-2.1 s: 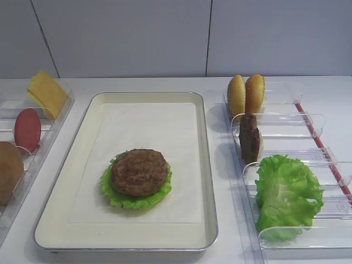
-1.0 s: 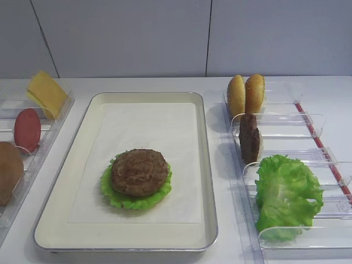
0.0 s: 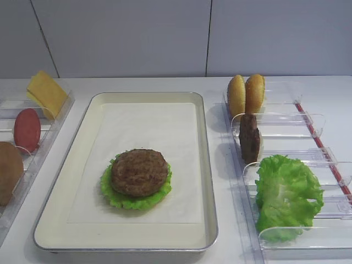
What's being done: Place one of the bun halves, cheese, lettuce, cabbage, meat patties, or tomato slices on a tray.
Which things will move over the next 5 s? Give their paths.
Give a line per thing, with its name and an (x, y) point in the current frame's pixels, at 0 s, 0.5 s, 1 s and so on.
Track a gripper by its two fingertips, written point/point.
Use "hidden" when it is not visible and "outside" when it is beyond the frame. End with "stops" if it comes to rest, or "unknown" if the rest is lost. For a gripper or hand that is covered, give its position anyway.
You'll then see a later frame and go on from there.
robot's left gripper: outside (7, 39)/(24, 37) (23, 67)/(39, 66) (31, 78)/(45, 77) (32, 83)/(47, 82) (34, 83)/(45, 82) (31, 68)/(43, 67) (35, 73)/(48, 72) stops

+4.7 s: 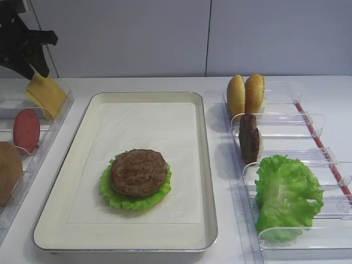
orange-yellow cheese slice: (48, 94) (48, 95) (47, 87) (46, 65) (38, 41) (33, 56) (72, 98) (107, 125) (129, 144) (145, 158) (143, 161)
robot's left gripper: (35, 74)/(47, 72) (36, 76)/(48, 74) (41, 84)/(48, 83) (45, 61)/(45, 61) (37, 14)/(37, 14) (22, 25)/(22, 25) (76, 86)/(76, 86) (131, 110)/(131, 110) (143, 135)/(143, 135) (134, 150)/(134, 150) (130, 151)/(130, 151)

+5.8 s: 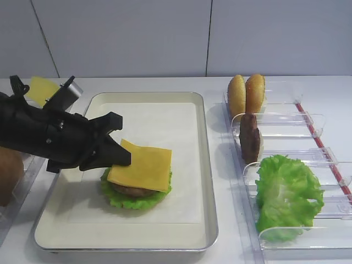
robot's left gripper: (129, 160)/(129, 160) (127, 161)/(130, 159) (127, 162)/(131, 159) (126, 163)/(134, 158) (124, 165)/(132, 160) (123, 161)/(130, 156) (121, 158)/(128, 153) (107, 146)/(115, 142) (66, 116)/(76, 114) outside/(3, 93) outside

